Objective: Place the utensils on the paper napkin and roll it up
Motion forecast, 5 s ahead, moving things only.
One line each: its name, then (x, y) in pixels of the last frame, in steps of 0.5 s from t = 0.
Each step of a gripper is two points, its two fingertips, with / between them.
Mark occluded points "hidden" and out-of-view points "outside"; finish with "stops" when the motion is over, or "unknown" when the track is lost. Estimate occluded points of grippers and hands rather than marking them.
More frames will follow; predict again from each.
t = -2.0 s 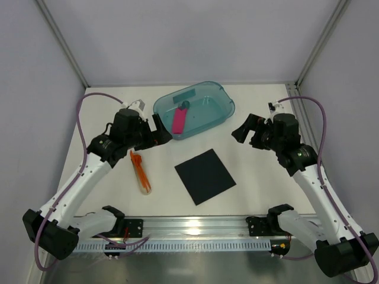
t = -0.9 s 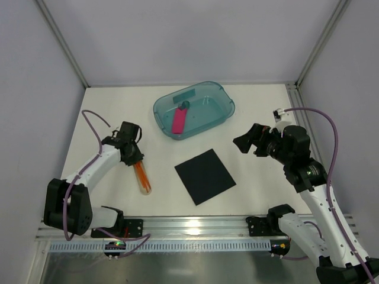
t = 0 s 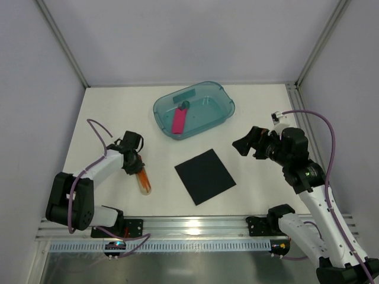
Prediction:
orange plastic knife: (139, 170) (140, 170) (146, 161) (199, 159) (209, 164) (208, 167) stops
robot's left gripper: (137, 172)/(139, 171) (137, 172)/(139, 171) (135, 156)/(136, 156) (196, 158)/(198, 158) (209, 166)/(210, 166) (208, 169)/(209, 170) (207, 169)/(210, 170) (205, 162)/(211, 162) (140, 140)/(147, 137) (136, 169)/(140, 167) (140, 172)/(143, 171)
robot's right gripper: (234, 143)/(251, 145) (234, 143)/(251, 145) (234, 145)/(251, 146) (237, 146)/(255, 148) (238, 145)/(257, 147) (239, 145)/(258, 148) (240, 145)/(259, 148) (240, 146)/(260, 148) (240, 147)/(259, 150) stops

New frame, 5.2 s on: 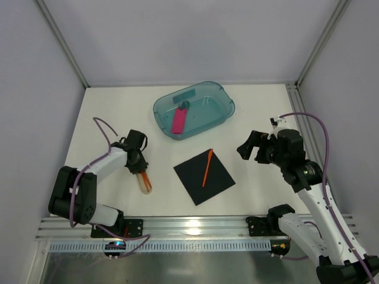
orange plastic fork: (141, 173) (142, 173) (142, 173) (145, 168) (154, 160) (195, 159) (204, 166) stops
robot's left gripper: (140, 172)/(143, 170) (139, 170)/(143, 169) (141, 172)/(142, 171) (139, 171)/(140, 170) (155, 153)/(156, 153) (201, 158)/(202, 158) (205, 162)/(206, 162) (205, 164)/(206, 164) (205, 165)/(206, 165) (203, 164)/(206, 164) (151, 136)/(156, 134)

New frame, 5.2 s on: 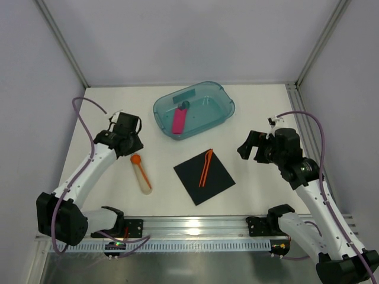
orange plastic spoon: (142, 170) (142, 170) (142, 169) (142, 163) (157, 154) (194, 156) (199, 161) (203, 164) stops
robot's left gripper: (133, 150)/(139, 147) (137, 168)/(141, 166) (139, 168)/(142, 166) (138, 165)/(139, 165) (159, 145)/(160, 144) (197, 155)/(198, 155) (203, 160)/(204, 160) (203, 161)/(205, 161) (203, 161)/(206, 161) (203, 157)/(206, 157) (171, 154)/(178, 152)
robot's right gripper: (239, 150)/(258, 152) (239, 150)/(258, 152) (239, 151)/(258, 153) (239, 151)/(258, 153) (238, 151)/(258, 153) (238, 151)/(257, 154) (238, 151)/(258, 153) (239, 150)/(258, 153) (239, 150)/(258, 153) (236, 152)/(255, 154) (208, 182)/(225, 174)

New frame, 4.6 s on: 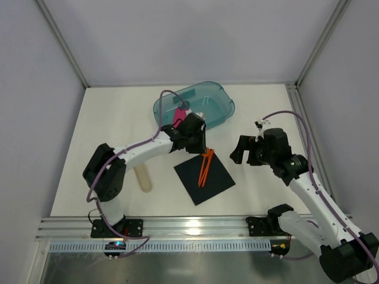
robot's left gripper: (202, 152)/(206, 152) (159, 156)/(171, 152) (147, 158)/(166, 153) (128, 154)/(146, 143) (133, 157)/(149, 146) (144, 163)/(154, 157) (158, 169)/(164, 166) (174, 179)/(178, 177) (180, 183)/(185, 181) stops
robot's right gripper: (231, 156)/(249, 157) (205, 187)/(220, 177) (194, 197)/(203, 186) (195, 204)/(200, 195) (196, 203)/(198, 198) (197, 198)/(197, 197) (198, 189)/(198, 189) (196, 184)/(197, 183) (199, 190)/(201, 186) (198, 187)/(201, 185) (200, 181)/(203, 178)

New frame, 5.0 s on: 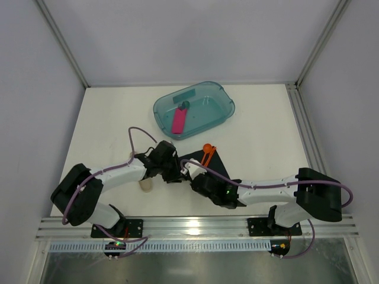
robot's left gripper: (181, 181)/(186, 179) (187, 179)/(192, 177) (190, 177)/(194, 175) (191, 176)/(195, 175) (191, 175)/(195, 174) (191, 175)/(195, 174) (190, 176)/(194, 175) (195, 176)/(198, 175) (195, 178)/(198, 177) (195, 176)/(200, 175) (198, 179)/(199, 179)
robot's right gripper: (200, 181)/(203, 178) (202, 181)/(205, 178) (205, 180)/(207, 178) (204, 182)/(205, 182) (206, 186)/(206, 186) (208, 189)/(209, 188) (208, 190)/(209, 189) (210, 191)/(211, 190) stops

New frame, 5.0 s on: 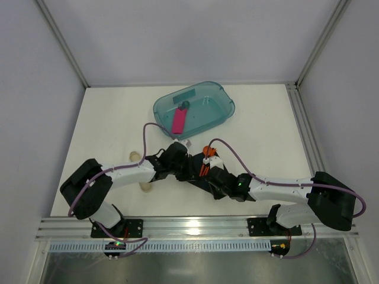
robot's right gripper: (212, 192)/(213, 191) (211, 191)/(213, 190) (210, 177)/(226, 179) (222, 177)/(239, 184) (218, 174)/(235, 180) (214, 176)/(230, 180) (208, 170)/(223, 174) (203, 172)/(217, 175) (205, 175)/(219, 177) (210, 175)/(223, 176) (210, 175)/(222, 176)

